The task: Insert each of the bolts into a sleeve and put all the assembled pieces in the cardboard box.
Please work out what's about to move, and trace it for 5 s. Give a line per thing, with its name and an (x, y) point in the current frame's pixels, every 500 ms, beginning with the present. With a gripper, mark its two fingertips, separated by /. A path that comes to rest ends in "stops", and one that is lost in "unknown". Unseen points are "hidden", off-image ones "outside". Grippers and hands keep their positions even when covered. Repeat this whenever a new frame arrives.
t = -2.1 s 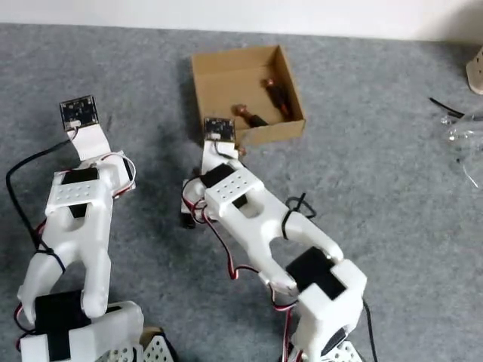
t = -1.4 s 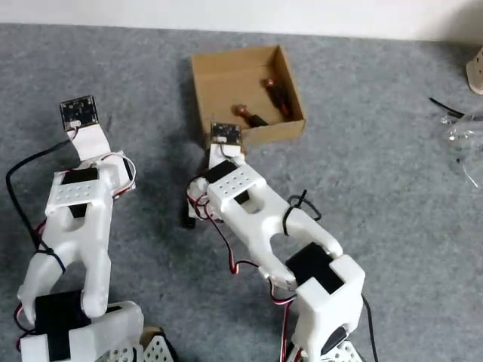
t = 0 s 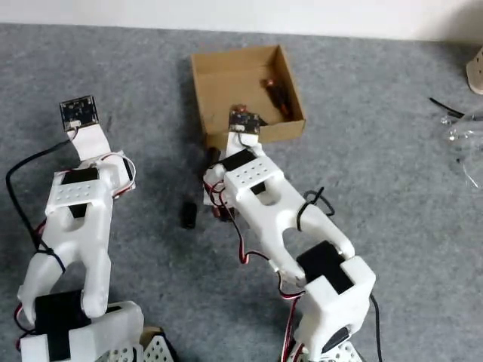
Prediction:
black sleeve: (227, 210) (227, 211) (228, 211) (229, 210) (229, 210) (229, 209) (229, 207) (247, 203) (269, 200) stops
left gripper: (104, 183)/(121, 179) (104, 183)/(121, 179) (104, 183)/(121, 179) (104, 183)/(121, 179) (104, 183)/(121, 179) (112, 184)/(129, 180) (125, 185)/(143, 181) (155, 191)/(173, 186) (189, 198)/(207, 193) (197, 199)/(215, 194) (203, 200)/(222, 195)
right gripper: (220, 212)/(239, 212) (218, 213)/(236, 213) (220, 212)/(236, 212) (221, 212)/(237, 212) (221, 212)/(237, 212) (221, 211)/(237, 211) (222, 208)/(238, 208) (239, 205)/(255, 204) (262, 201)/(278, 201) stops

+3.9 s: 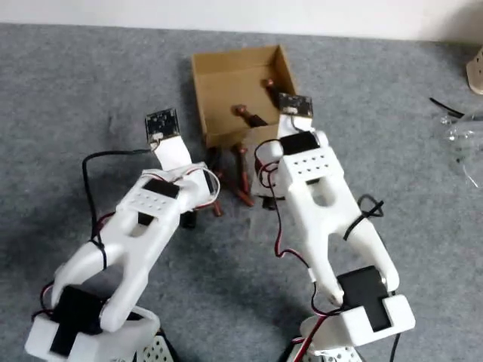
black sleeve: (269, 200) (269, 200) (269, 201) (269, 201) (269, 201) (269, 201) (269, 201) hidden (261, 192) (257, 191) (248, 193)
copper bolt: (211, 193) (212, 192) (214, 192) (214, 192) (213, 191) (189, 194) (181, 192) (171, 181) (165, 175) (166, 170) (185, 170)
left gripper: (188, 198)/(205, 192) (195, 199)/(213, 193) (202, 200)/(221, 195) (207, 201)/(223, 195) (210, 200)/(221, 195) (186, 201)/(197, 196) (176, 192)/(187, 186) (163, 177)/(175, 172) (158, 170)/(170, 166) (161, 167)/(172, 162) (179, 167)/(193, 163)
right gripper: (262, 201)/(278, 201) (261, 202)/(277, 201) (261, 202)/(277, 201) (261, 202)/(277, 201) (261, 202)/(277, 201) (261, 202)/(277, 201) (261, 202)/(277, 201) (267, 198)/(283, 197) (253, 195)/(269, 192) (247, 191)/(265, 186) (239, 194)/(256, 188)

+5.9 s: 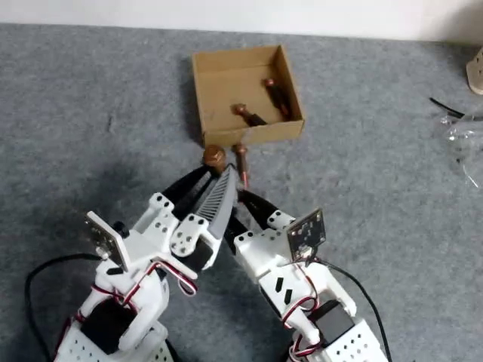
black sleeve: (234, 196) (231, 199) (228, 201) (225, 204) (225, 205) (224, 206) (224, 207) (223, 208) (240, 199) (267, 188) (272, 166)
copper bolt: (220, 170) (219, 173) (219, 175) (219, 177) (221, 190) (224, 203) (224, 205) (223, 206) (240, 196) (267, 186) (272, 164)
left gripper: (211, 166)/(230, 165) (212, 168)/(230, 168) (212, 170)/(229, 170) (212, 173)/(229, 173) (215, 179)/(239, 183) (218, 184)/(249, 194) (191, 170)/(213, 175) (157, 150)/(165, 148) (140, 154)/(145, 155) (139, 158)/(143, 159) (140, 159)/(143, 160)
right gripper: (225, 199)/(241, 191) (222, 202)/(238, 193) (219, 205)/(236, 196) (217, 207)/(233, 198) (216, 207)/(233, 198) (215, 207)/(233, 197) (214, 207)/(233, 197) (214, 207)/(233, 197) (231, 196)/(250, 187) (257, 182)/(277, 176) (262, 162)/(282, 158)

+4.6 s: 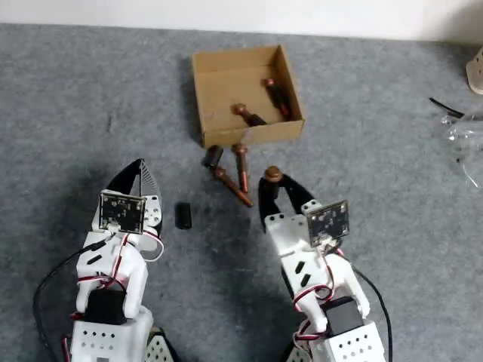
black sleeve: (272, 186) (272, 161) (269, 99) hidden hidden hidden hidden hidden hidden (270, 119) (270, 119)
copper bolt: (272, 183) (272, 159) (269, 97) hidden hidden hidden hidden hidden hidden (268, 118) (268, 118)
right gripper: (263, 179)/(282, 174) (262, 158)/(282, 154) (264, 99)/(282, 96) (280, 103)/(296, 101) (271, 111)/(287, 109) (264, 112)/(283, 109) (246, 108)/(270, 103) (229, 107)/(256, 98) (233, 116)/(263, 107) (231, 161)/(255, 152) (232, 185)/(254, 177)

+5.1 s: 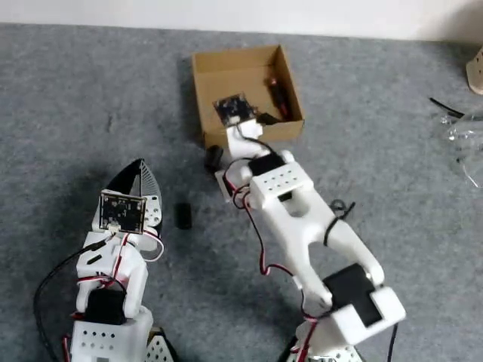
black sleeve: (183, 216) (183, 216) hidden hidden hidden hidden hidden hidden (298, 193) (300, 204) (300, 202)
left gripper: (140, 159)/(143, 160) (136, 158)/(140, 159) (97, 162)/(108, 159) (83, 164)/(95, 160) (84, 164)/(96, 159) (87, 164)/(100, 159) (93, 165)/(108, 160) (122, 177)/(140, 174) (156, 190)/(175, 189) (192, 201)/(212, 201) (217, 195)/(236, 189)
right gripper: (232, 189)/(254, 181) (215, 207)/(234, 196) (187, 222)/(206, 211) (177, 221)/(196, 212) (178, 216)/(196, 208) (195, 201)/(211, 193) (214, 189)/(229, 183) (246, 193)/(264, 188) (282, 197)/(301, 195) (290, 209)/(309, 207) (290, 205)/(309, 203)

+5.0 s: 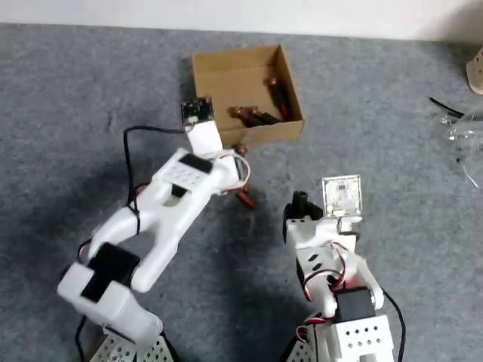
copper bolt: (233, 187) (228, 195) (223, 206) (224, 207) (223, 207) (222, 206) (217, 202) (212, 198) (207, 193) (202, 191) (203, 176)
left gripper: (217, 195)/(236, 189) (217, 201)/(238, 195) (209, 205)/(228, 198) (208, 205)/(227, 209) (209, 208)/(225, 207) (209, 209)/(224, 205) (207, 204)/(221, 203) (206, 199)/(219, 201) (201, 189)/(214, 193) (196, 184)/(209, 184) (196, 173)/(211, 173)

